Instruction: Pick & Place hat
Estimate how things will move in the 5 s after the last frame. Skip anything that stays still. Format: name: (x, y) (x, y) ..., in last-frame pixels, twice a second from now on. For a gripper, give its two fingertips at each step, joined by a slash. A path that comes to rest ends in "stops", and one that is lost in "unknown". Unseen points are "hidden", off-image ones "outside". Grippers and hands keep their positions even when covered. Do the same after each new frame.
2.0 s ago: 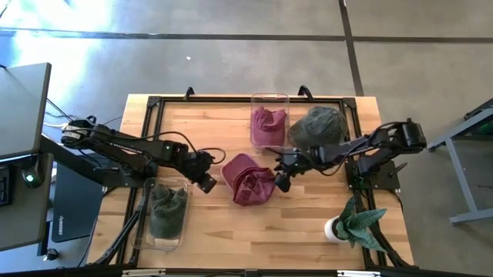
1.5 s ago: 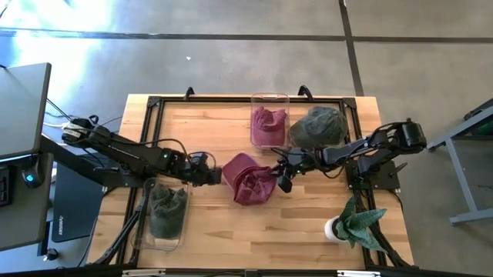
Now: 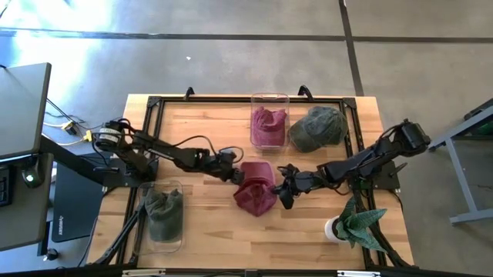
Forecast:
maroon baseball cap: (256, 189) (255, 190) (254, 190) (253, 190) (263, 189) (269, 188) stops
robot's left gripper: (241, 178)/(245, 179) (246, 177)/(246, 177) (240, 176)/(241, 176) (239, 178)/(243, 180) (232, 187)/(232, 193) (242, 205)/(236, 214) (263, 216)/(257, 224) (272, 209)/(263, 223) (256, 204)/(250, 217) (251, 218)/(250, 220) (240, 210)/(240, 210)
robot's right gripper: (272, 191)/(272, 191) (284, 193)/(284, 193) (277, 186)/(281, 183) (261, 205)/(262, 203) (281, 195)/(281, 195) (283, 194)/(284, 193) (297, 201)/(301, 196) (300, 218)/(303, 214) (297, 218)/(298, 213) (282, 202)/(282, 202) (285, 196)/(285, 196)

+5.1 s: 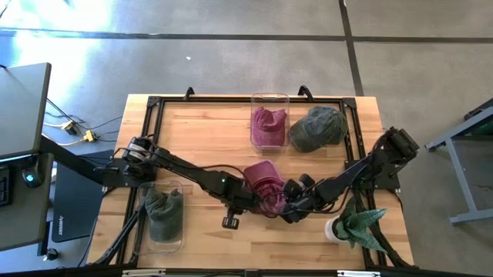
robot's left gripper: (242, 210)/(242, 210) (250, 201)/(250, 208) (259, 203)/(259, 204) (259, 204)/(259, 204) (258, 203)/(258, 203) (250, 211)/(250, 211) (256, 208)/(253, 213) (254, 203)/(249, 217) (248, 214)/(246, 218) (260, 216)/(260, 216) (259, 218)/(258, 219)
robot's right gripper: (285, 197)/(285, 197) (290, 200)/(290, 200) (291, 198)/(292, 198) (283, 198)/(283, 198) (285, 191)/(285, 191) (291, 192)/(291, 192) (292, 192)/(292, 192) (295, 196)/(295, 196) (294, 199)/(294, 198) (287, 193)/(292, 182) (280, 190)/(281, 186)

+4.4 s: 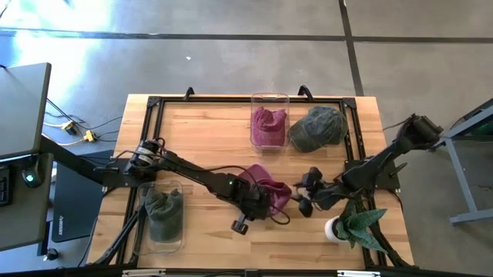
robot's left gripper: (259, 217)/(259, 217) (259, 216)/(259, 216) (263, 213)/(258, 226) (257, 203)/(251, 220) (245, 200)/(242, 208) (247, 216)/(246, 217) (243, 210)/(241, 219) (256, 213)/(257, 224) (259, 204)/(261, 212) (256, 199)/(258, 203) (241, 202)/(245, 208)
robot's right gripper: (289, 197)/(292, 186) (279, 192)/(282, 184) (280, 188)/(280, 188) (279, 190)/(279, 189) (279, 195)/(279, 195) (279, 198)/(280, 198) (279, 198)/(279, 197) (278, 197)/(278, 197) (276, 198)/(277, 198) (279, 197)/(279, 197) (279, 204)/(280, 203)

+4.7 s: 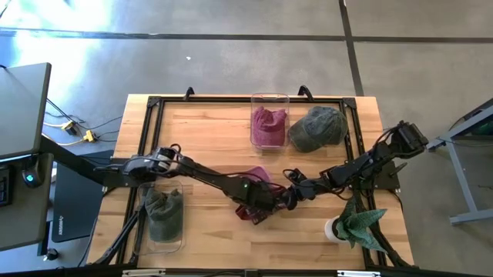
maroon baseball cap: (260, 195) (260, 199) (261, 204) (266, 202) (278, 193) (279, 194) (278, 198) (278, 200) (278, 199) (275, 204) (274, 203)
robot's left gripper: (250, 199)/(253, 205) (236, 200)/(241, 206) (229, 209)/(235, 211) (247, 197)/(250, 197) (265, 181)/(265, 181) (262, 184)/(262, 184) (262, 191)/(262, 191) (262, 192)/(262, 192) (262, 192)/(262, 192) (260, 193)/(260, 193) (258, 186)/(258, 187)
robot's right gripper: (278, 198)/(279, 198) (280, 209)/(282, 206) (286, 201)/(287, 195) (292, 196)/(291, 190) (285, 210)/(283, 205) (282, 204)/(279, 195) (275, 209)/(272, 203) (272, 207)/(271, 205) (269, 195)/(269, 194) (272, 198)/(270, 187) (298, 212)/(292, 199)

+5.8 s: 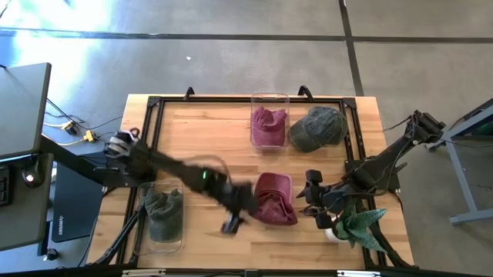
maroon baseball cap: (273, 200) (273, 200) (276, 198) (282, 202) (280, 213) (280, 222) (278, 225) (273, 223) (273, 223) (272, 225) (266, 230)
robot's left gripper: (254, 212)/(251, 222) (259, 218)/(253, 225) (257, 206)/(252, 212) (268, 206)/(268, 207) (281, 204)/(281, 204) (285, 220)/(285, 220) (274, 197)/(274, 199) (252, 193)/(252, 200) (253, 215)/(254, 218) (260, 215)/(261, 217) (256, 208)/(257, 210)
robot's right gripper: (299, 211)/(297, 199) (300, 211)/(298, 198) (300, 210)/(299, 198) (307, 207)/(305, 195) (317, 201)/(313, 189) (320, 198)/(316, 185) (320, 199)/(316, 187) (308, 196)/(308, 186) (296, 205)/(299, 200) (285, 208)/(287, 205) (281, 214)/(282, 212)

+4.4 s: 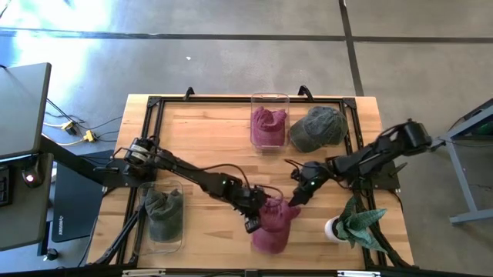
maroon baseball cap: (273, 224) (267, 229) (261, 233) (265, 230) (270, 223) (268, 223) (267, 223) (262, 225) (259, 229) (261, 230) (265, 232)
robot's left gripper: (260, 216)/(261, 218) (258, 210)/(259, 213) (256, 199)/(257, 201) (266, 213)/(266, 220) (266, 222)/(265, 228) (267, 225)/(267, 226) (268, 226)/(268, 226) (267, 227)/(267, 227) (262, 228)/(262, 228) (257, 224)/(257, 224) (260, 219)/(260, 219)
robot's right gripper: (288, 206)/(291, 203) (281, 213)/(282, 212) (277, 215)/(276, 214) (278, 214)/(278, 214) (286, 207)/(286, 207) (294, 210)/(294, 210) (296, 207)/(289, 201) (284, 218)/(275, 208) (281, 218)/(272, 209) (286, 230)/(274, 220) (284, 230)/(276, 221)

